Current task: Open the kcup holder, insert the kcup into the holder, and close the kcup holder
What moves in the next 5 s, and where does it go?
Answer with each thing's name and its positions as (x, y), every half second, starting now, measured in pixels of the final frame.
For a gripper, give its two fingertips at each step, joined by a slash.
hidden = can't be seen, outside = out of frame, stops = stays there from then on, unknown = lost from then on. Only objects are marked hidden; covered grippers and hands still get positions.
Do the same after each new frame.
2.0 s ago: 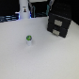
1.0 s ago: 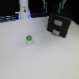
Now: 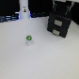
black k-cup holder drawer with silver handle: (59, 21) (59, 21) (59, 21) (59, 21) (59, 21) (59, 22) (59, 22) (58, 24) (58, 26) (57, 28) (57, 30)
robot gripper with teal fingertips: (55, 12)/(66, 15) (55, 16)/(65, 19) (54, 20)/(64, 24) (54, 23)/(63, 27) (54, 24)/(62, 28) (54, 25)/(61, 28) (53, 26)/(61, 29) (52, 29)/(60, 32) (51, 33)/(60, 36) (50, 36)/(59, 41) (48, 38)/(58, 45)

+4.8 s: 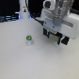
robot gripper with teal fingertips: (49, 38)/(58, 44) (48, 39)/(58, 45) (46, 35)/(55, 44) (43, 31)/(51, 42) (39, 30)/(45, 43) (34, 31)/(38, 44) (29, 35)/(31, 49) (27, 37)/(29, 51) (28, 36)/(29, 49) (28, 33)/(30, 46) (29, 31)/(30, 42)

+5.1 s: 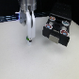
white k-cup with green lid: (29, 40) (29, 40) (29, 40) (29, 40) (29, 40) (29, 40) (30, 40) (30, 40) (34, 33) (40, 25) (46, 17)
robot gripper with teal fingertips: (29, 30)/(30, 42) (29, 32)/(30, 43) (29, 33)/(31, 44) (29, 34)/(30, 45) (29, 35)/(30, 46) (29, 36)/(30, 46) (30, 37)/(31, 44) (30, 37)/(31, 43) (33, 29)/(36, 34) (38, 21)/(42, 25) (44, 12)/(49, 15)

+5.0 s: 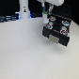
white k-cup with green lid: (46, 17) (49, 17) (52, 16) (54, 15) (55, 15) (55, 15) (57, 17) (58, 20) (58, 20) (58, 21) (57, 22)
robot gripper with teal fingertips: (44, 12)/(49, 15) (47, 12)/(52, 14) (49, 11)/(55, 13) (52, 10)/(58, 13) (52, 10)/(58, 13) (53, 11)/(59, 13) (55, 13)/(60, 15) (56, 15)/(62, 17) (56, 15)/(62, 18) (55, 16)/(61, 18) (54, 18)/(61, 21)

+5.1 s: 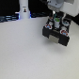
white k-cup with green lid: (57, 23) (57, 24) (58, 25) (58, 25) (58, 25) (58, 25) (58, 25) hidden hidden hidden hidden
black k-cup holder drawer with silver handle: (57, 30) (57, 30) (57, 30) (57, 30) (57, 30) (57, 30) (57, 30) (57, 30) (57, 30) (57, 29) (58, 27)
robot gripper with teal fingertips: (54, 19)/(60, 22) (55, 21)/(61, 24) (54, 23)/(61, 25) (53, 21)/(64, 24) (52, 20)/(65, 22) (49, 21)/(62, 25) (45, 29)/(58, 35) (46, 37)/(59, 43) (47, 42)/(61, 44) (49, 42)/(61, 42) (52, 37)/(62, 37)

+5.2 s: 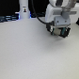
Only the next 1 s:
black k-cup holder drawer with silver handle: (58, 26) (59, 23) (59, 21)
robot gripper with teal fingertips: (53, 35)/(63, 34) (56, 29)/(64, 29) (56, 27)/(64, 25)

